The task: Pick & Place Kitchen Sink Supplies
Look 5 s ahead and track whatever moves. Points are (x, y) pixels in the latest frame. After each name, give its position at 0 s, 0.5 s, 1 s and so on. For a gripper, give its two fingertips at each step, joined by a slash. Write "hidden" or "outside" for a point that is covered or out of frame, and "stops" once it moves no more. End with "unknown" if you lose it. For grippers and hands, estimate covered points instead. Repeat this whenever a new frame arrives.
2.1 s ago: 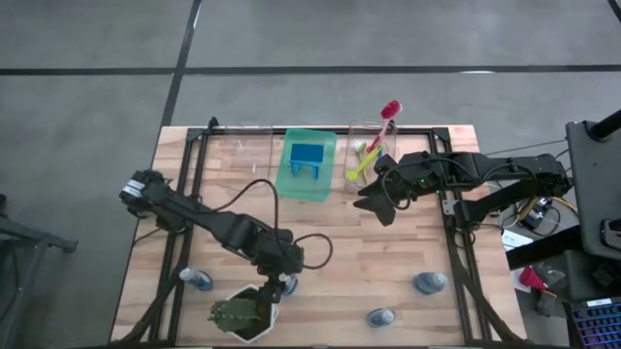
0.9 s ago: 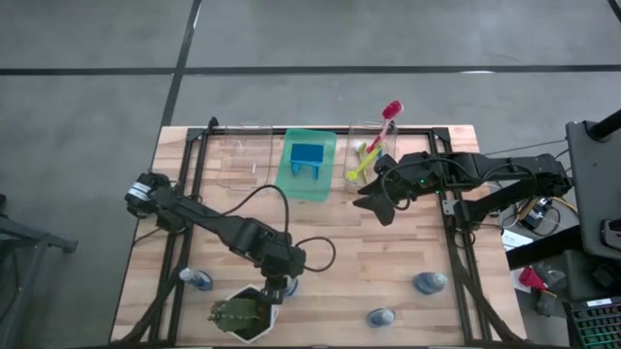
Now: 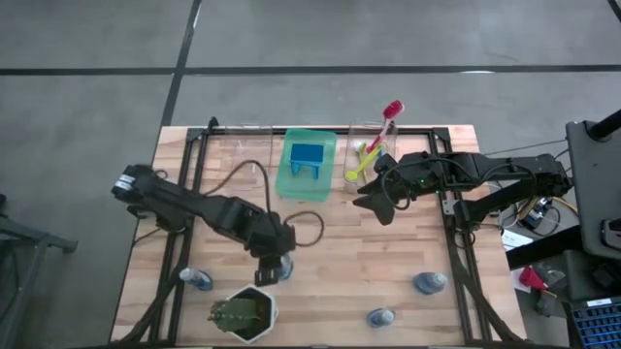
small blue dish soap bottle: (281, 268) (272, 217) (260, 170) (246, 142) (247, 141) (247, 139) (241, 142) (237, 148) (239, 151) stops
robot's left gripper: (281, 257)/(282, 265) (265, 212)/(267, 218) (250, 150)/(255, 153) (237, 123)/(242, 126) (243, 121)/(248, 124) (243, 119)/(248, 122) (238, 124)/(243, 128) (233, 130)/(238, 134) (236, 137)/(241, 141) stops
robot's right gripper: (353, 203)/(357, 193) (352, 201)/(356, 191) (351, 200)/(354, 190) (347, 191)/(352, 182) (345, 183)/(349, 175) stops

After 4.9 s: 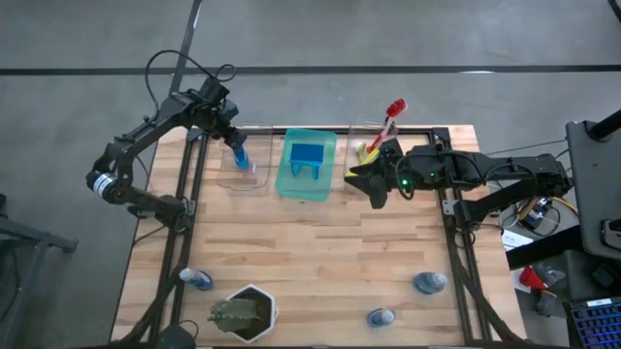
robot's left gripper: (233, 135)/(239, 139) (232, 135)/(240, 140) (221, 139)/(230, 146) (211, 163)/(219, 171) (212, 199)/(215, 210) (198, 231)/(199, 244) (187, 244)/(183, 259) (188, 257)/(183, 274) (191, 266)/(188, 283) stops
robot's right gripper: (344, 179)/(350, 171) (344, 179)/(350, 171) (344, 179)/(350, 171) (344, 179)/(350, 170) (344, 185)/(348, 176) (345, 193)/(348, 183) (342, 190)/(346, 182) (342, 187)/(346, 178) stops

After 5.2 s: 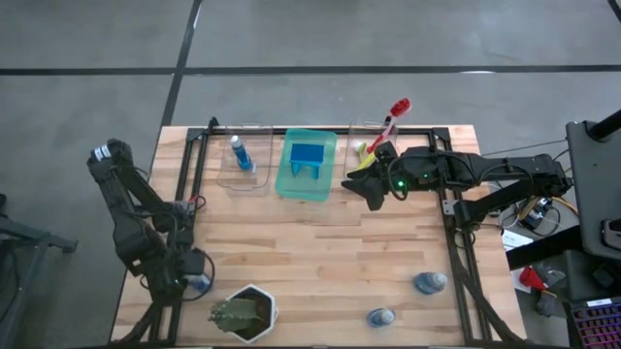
medium blue dish soap bottle: (196, 281) (196, 281) (191, 275) (192, 268) (193, 265) (192, 262) (190, 256) (196, 253) (201, 247) (206, 243) (212, 236)
robot's left gripper: (190, 272)/(188, 284) (189, 273)/(188, 283) (185, 267)/(185, 276) (183, 256)/(184, 265) (183, 257)/(185, 266) (180, 250)/(182, 258) (177, 245)/(180, 253) (181, 242)/(184, 250) (187, 237)/(190, 245) (190, 234)/(193, 241) (197, 223)/(201, 229)
robot's right gripper: (342, 184)/(347, 176) (342, 183)/(347, 176) (342, 185)/(347, 177) (342, 187)/(347, 181) (355, 174)/(365, 170) (348, 165)/(348, 165) (339, 177)/(339, 177) (325, 174)/(325, 174) (323, 178)/(323, 178) (327, 185)/(327, 185) (331, 187)/(331, 187)

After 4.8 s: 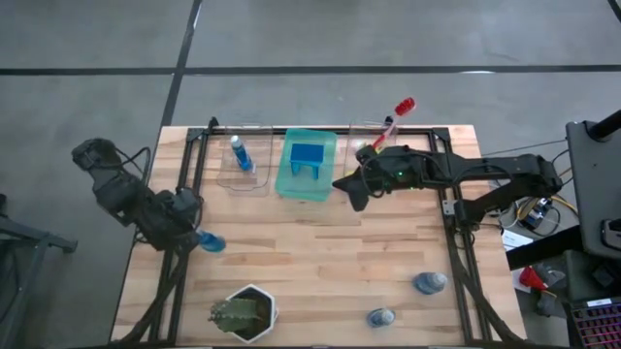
medium blue dish soap bottle: (209, 240) (216, 229) (219, 220) (229, 194) (240, 168) (237, 167) (237, 171) stops
robot's left gripper: (194, 228)/(198, 235) (200, 216)/(205, 222) (206, 207)/(211, 213) (220, 183)/(226, 189) (231, 155)/(236, 160) (231, 152)/(236, 158) (232, 161)/(236, 166) (232, 162)/(238, 168) (230, 162)/(237, 168) (225, 155)/(236, 164) (219, 129)/(230, 137)
robot's right gripper: (332, 185)/(332, 185) (329, 186)/(329, 186) (329, 187)/(329, 187) (327, 186)/(327, 186) (327, 188)/(327, 188) (327, 186)/(327, 186) (327, 186)/(327, 186) (327, 186)/(327, 185) (327, 186)/(327, 186) (327, 186)/(327, 186) (331, 205)/(331, 205)

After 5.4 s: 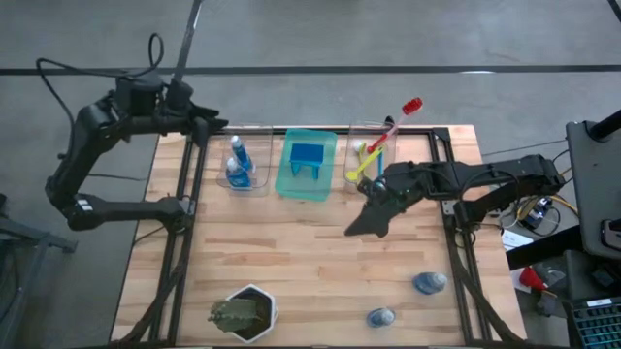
large blue dish soap bottle: (430, 282) (430, 282) (430, 282) (430, 282) (430, 282) (430, 282) (430, 282) (430, 282) (430, 282) (425, 278) (413, 263)
robot's left gripper: (218, 114)/(228, 122) (228, 111)/(233, 120) (231, 112)/(235, 122) (234, 116)/(239, 125) (236, 116)/(241, 124) (236, 118)/(239, 127) stops
robot's right gripper: (344, 234)/(345, 232) (374, 262)/(379, 256) (416, 269)/(425, 264) (437, 277)/(447, 269) (439, 277)/(449, 267) (447, 289)/(456, 277) (449, 298)/(458, 286) (440, 298)/(450, 287) (431, 291)/(441, 280) (421, 282)/(428, 274) (409, 269)/(414, 263)

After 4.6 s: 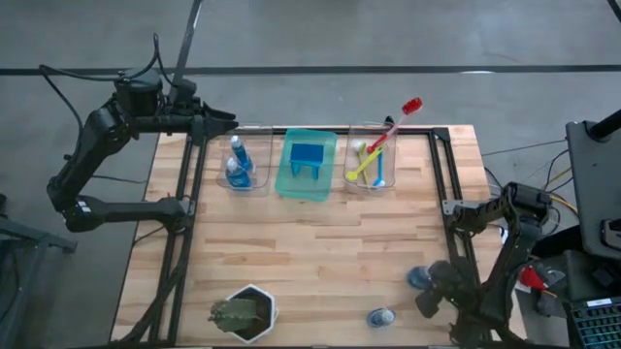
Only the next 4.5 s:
large blue dish soap bottle: (424, 276) (410, 260) (388, 231) (360, 235) (340, 236) (330, 235) (325, 232) (323, 230) (322, 228) (313, 206)
robot's left gripper: (235, 117)/(238, 124) (238, 119)/(238, 125) (265, 126)/(260, 132) (302, 149)/(300, 153) (329, 190)/(330, 195) (335, 199)/(337, 206) (335, 202)/(338, 210) (337, 203)/(341, 210) (340, 202)/(341, 206) (325, 181)/(326, 186)
robot's right gripper: (420, 280)/(426, 274) (406, 264)/(411, 258) (388, 236)/(391, 230) (360, 242)/(361, 238) (340, 237)/(341, 234) (327, 238)/(329, 234) (325, 233)/(327, 230) (323, 232)/(325, 229) (323, 232)/(325, 228) (331, 233)/(333, 226)

